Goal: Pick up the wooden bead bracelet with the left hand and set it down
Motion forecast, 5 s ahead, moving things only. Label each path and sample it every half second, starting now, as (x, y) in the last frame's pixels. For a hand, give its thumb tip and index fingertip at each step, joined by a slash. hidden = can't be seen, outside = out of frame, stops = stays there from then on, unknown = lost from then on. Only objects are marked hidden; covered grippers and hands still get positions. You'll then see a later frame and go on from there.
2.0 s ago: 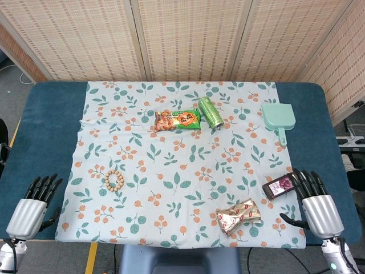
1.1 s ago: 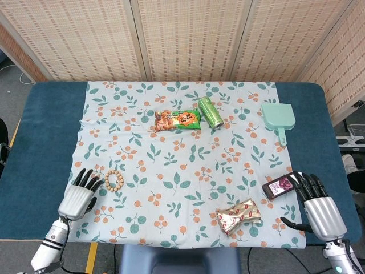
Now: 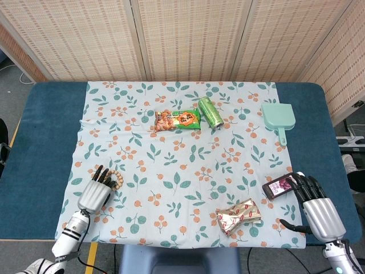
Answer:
wooden bead bracelet: (113, 180) (112, 180) (111, 181) (104, 172) (92, 159) (106, 152) (99, 139) (92, 139) (95, 147) (99, 151) (99, 152)
left robot hand: (110, 194)/(116, 183) (111, 191)/(115, 183) (111, 188)/(114, 182) (108, 170)/(110, 163) (93, 154)/(93, 145) (103, 149)/(103, 155) (96, 136)/(105, 145) (94, 137)/(100, 145) (99, 146)/(104, 153) (94, 145)/(107, 156) (96, 148)/(106, 157)

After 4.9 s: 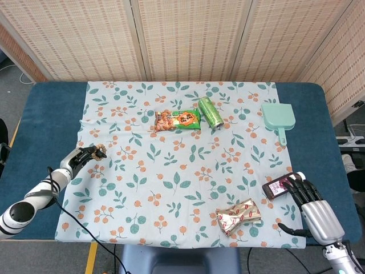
wooden bead bracelet: (99, 152) (100, 153) (101, 154) (102, 155) (103, 156) (105, 156) (107, 156) (108, 158) (106, 157) (114, 169) (122, 175)
left robot hand: (96, 148)/(106, 157) (96, 149)/(108, 158) (97, 151)/(109, 159) (98, 151)/(109, 159) (97, 149)/(110, 160) (100, 151)/(111, 160) (100, 152)/(112, 161) (102, 152)/(112, 162) (102, 154)/(109, 162) (110, 175)/(115, 172) (115, 186)/(117, 167)

